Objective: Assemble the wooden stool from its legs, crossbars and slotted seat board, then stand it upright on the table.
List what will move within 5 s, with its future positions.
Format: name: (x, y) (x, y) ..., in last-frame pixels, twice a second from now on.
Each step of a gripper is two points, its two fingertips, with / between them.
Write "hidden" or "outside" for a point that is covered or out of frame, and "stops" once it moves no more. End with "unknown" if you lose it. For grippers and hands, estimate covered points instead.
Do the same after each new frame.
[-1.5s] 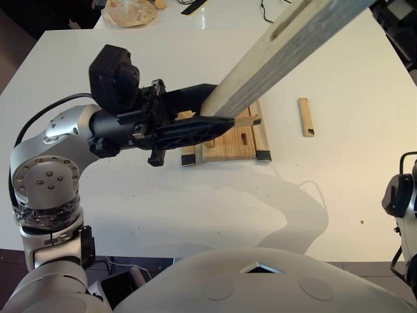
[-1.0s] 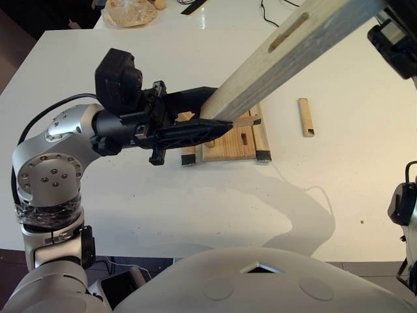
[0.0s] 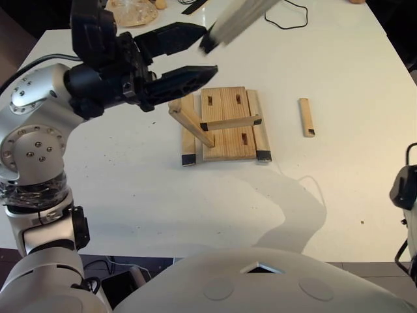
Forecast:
slotted wooden seat board: (226, 123) (226, 123) (226, 123) (226, 123) (226, 123) (225, 123) (225, 123) (226, 123) (227, 123) (223, 120) (220, 117)
wooden stool leg: (257, 5) (270, 41) (283, 76) (290, 100) (289, 107) (287, 113) (287, 114) (283, 113) (280, 111) (267, 109) (260, 107)
wooden stool leg: (193, 125) (193, 125) (193, 125) (193, 125) (192, 125) (192, 125) (192, 125) (193, 125) (193, 124) (187, 120) (183, 116)
wooden crossbar with black ends: (231, 123) (231, 123) (231, 123) (231, 123) (230, 123) (230, 123) (230, 123) (231, 123) (231, 123) (225, 120) (221, 115)
left gripper: (207, 29)/(218, 68) (164, 21)/(174, 42) (121, 13)/(129, 16) (97, 10)/(105, 2) (100, 17)/(111, 7) (104, 23)/(117, 12) (103, 29)/(116, 18) (103, 35)/(116, 25) (102, 38)/(116, 27) (108, 36)/(122, 25) (129, 41)/(145, 35)
right gripper: outside outside outside (290, 75)/(285, 92) (287, 86)/(284, 104) (284, 96)/(283, 117) (283, 98)/(283, 119) (278, 98)/(279, 117) (273, 97)/(275, 116) (258, 94)/(261, 112) (249, 94)/(250, 113)

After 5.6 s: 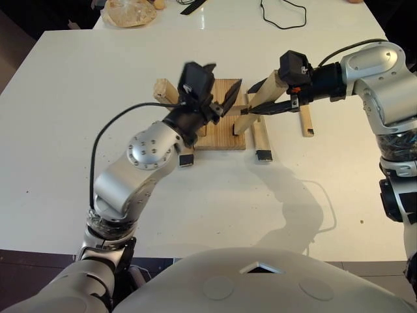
wooden stool leg: (182, 111) (182, 106) (180, 99) (193, 97) (194, 99) (184, 105) (184, 105) (192, 107) (196, 104) stops
wooden crossbar with black ends: (220, 112) (219, 109) (218, 103) (227, 103) (227, 105) (218, 109) (218, 109) (225, 112) (229, 109) stops
left gripper: (216, 64)/(242, 79) (213, 86)/(237, 99) outside (175, 70)/(183, 74) (168, 76)/(175, 79) (157, 84)/(161, 87) (117, 67)/(121, 66) (175, 96)/(179, 96) (176, 86)/(180, 86) (137, 43)/(141, 42) (117, 2)/(123, 0)
right gripper: (247, 92)/(248, 111) (246, 89)/(246, 108) (244, 84)/(242, 103) (252, 86)/(251, 104) (253, 77)/(252, 100) (248, 61)/(248, 94) (358, 12)/(328, 26) (284, 91)/(272, 98) (282, 92)/(277, 95) (297, 46)/(292, 47) (304, 0)/(299, 0)

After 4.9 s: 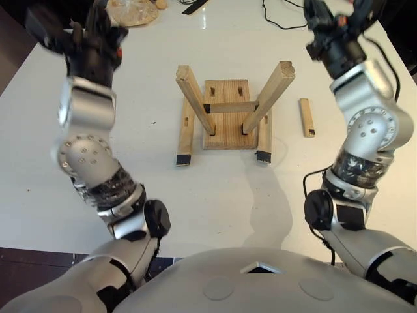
slotted wooden seat board: (229, 113) (227, 113) (229, 115) (227, 113) (226, 116) (228, 126) (231, 138) (232, 140) (235, 139) (235, 133) (232, 130)
wooden stool leg: (265, 102) (265, 102) (265, 103) (264, 104) (258, 111) (232, 126) (201, 140) (196, 141) (195, 132) (188, 84) (204, 67)
wooden stool leg: (197, 104) (196, 104) (197, 105) (194, 105) (187, 105) (183, 98) (183, 90) (185, 90) (196, 85) (238, 63) (263, 67)
wooden crossbar with black ends: (231, 108) (230, 108) (231, 111) (229, 109) (222, 112) (207, 112) (191, 110) (191, 110) (197, 104) (214, 77) (233, 71)
wooden stool leg: (186, 128) (186, 128) (188, 130) (186, 129) (185, 128) (181, 128) (175, 127) stops
wooden stool leg: (265, 126) (265, 126) (265, 127) (264, 126) (264, 126) (272, 136) (284, 151) (287, 155) (290, 156) (293, 159) (292, 159)
short wooden crossbar: (306, 117) (306, 117) (306, 119) (306, 118) (306, 117) (311, 119) (319, 121) stops
left gripper: (96, 2)/(102, 0) (198, 0)/(205, 0) (199, 20)/(203, 22) (164, 56)/(168, 57) (186, 119)/(189, 121) (201, 152)/(203, 154) (190, 155)/(193, 157) (200, 162)/(202, 164) (217, 167)/(220, 169) (207, 136)/(209, 137) (205, 122)/(207, 124)
right gripper: (312, 0)/(307, 0) (272, 0)/(268, 0) (261, 21)/(257, 24) (275, 70)/(272, 73) (262, 104)/(261, 107) (235, 123)/(234, 126) (222, 128)/(220, 131) (248, 98)/(246, 101) (245, 106)/(243, 109) (257, 117)/(256, 120) (258, 130)/(257, 132)

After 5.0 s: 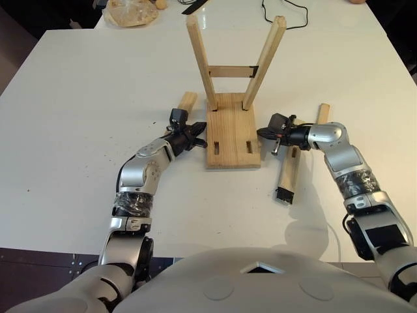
short wooden crossbar: (322, 122) (322, 122) (320, 122) (320, 121) (324, 122) (338, 121) hidden (231, 18) (222, 37) (195, 61) (163, 79)
left gripper: (205, 122)/(207, 124) (184, 99)/(187, 100) (175, 100)/(178, 100) (167, 98)/(170, 98) (170, 99)/(173, 100) (158, 84)/(161, 85) (118, 14)/(125, 14) (143, 0)/(165, 0) (171, 0)/(191, 0) (166, 14)/(178, 16) (145, 37)/(156, 42)
right gripper: (258, 130)/(257, 132) (312, 78)/(309, 81) (324, 113)/(318, 112) (322, 133)/(311, 130) (325, 134)/(317, 132) (336, 134)/(329, 134) outside (254, 31)/(246, 50) (252, 53)/(246, 73) (254, 65)/(248, 81) (260, 59)/(252, 71)

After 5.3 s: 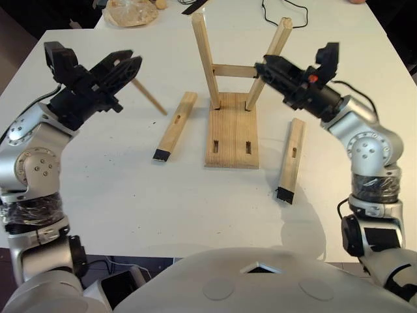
wooden stool leg: (176, 125) (182, 127) (186, 128) (194, 134) (202, 148) (202, 154) (200, 147) (198, 140) (197, 137) stops
short wooden crossbar: (143, 90) (157, 130) (173, 115) (187, 112) (195, 128) (195, 133) (194, 127) (192, 121) (190, 119) stops
left gripper: (133, 52)/(142, 58) (158, 103)/(165, 110) (176, 86)/(182, 94) (193, 86)/(198, 96) (203, 106)/(205, 117) (202, 114)/(204, 125) (194, 109)/(198, 123) (186, 105)/(191, 120) (174, 87)/(184, 97) (161, 59)/(175, 59) (159, 67)/(174, 61)
right gripper: (264, 56)/(255, 65) (277, 55)/(263, 57) (302, 62)/(293, 63) (319, 70)/(314, 70) (322, 80)/(317, 79) (323, 87)/(318, 87) (326, 93)/(321, 94) (330, 99)/(324, 100) (331, 103)/(324, 102) (331, 105)/(322, 102) (330, 107)/(319, 102)

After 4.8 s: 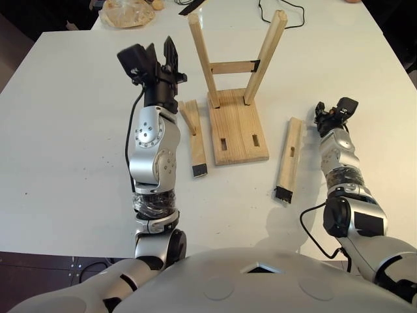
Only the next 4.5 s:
wooden stool leg: (195, 137) (195, 137) (197, 136) (203, 134) (204, 134) (205, 134) (206, 135) (207, 138) stops
short wooden crossbar: (188, 119) (188, 119) (195, 120) (227, 124) (228, 123) (229, 123) (223, 123) (207, 121) stops
left gripper: (152, 43)/(169, 36) (160, 57)/(176, 52) (165, 52)/(183, 47) (183, 85)/(198, 81) (165, 86)/(182, 81) (177, 120)/(195, 118) (181, 128)/(199, 127) (182, 137)/(199, 136) (186, 140)/(203, 139) (192, 139)/(210, 138)

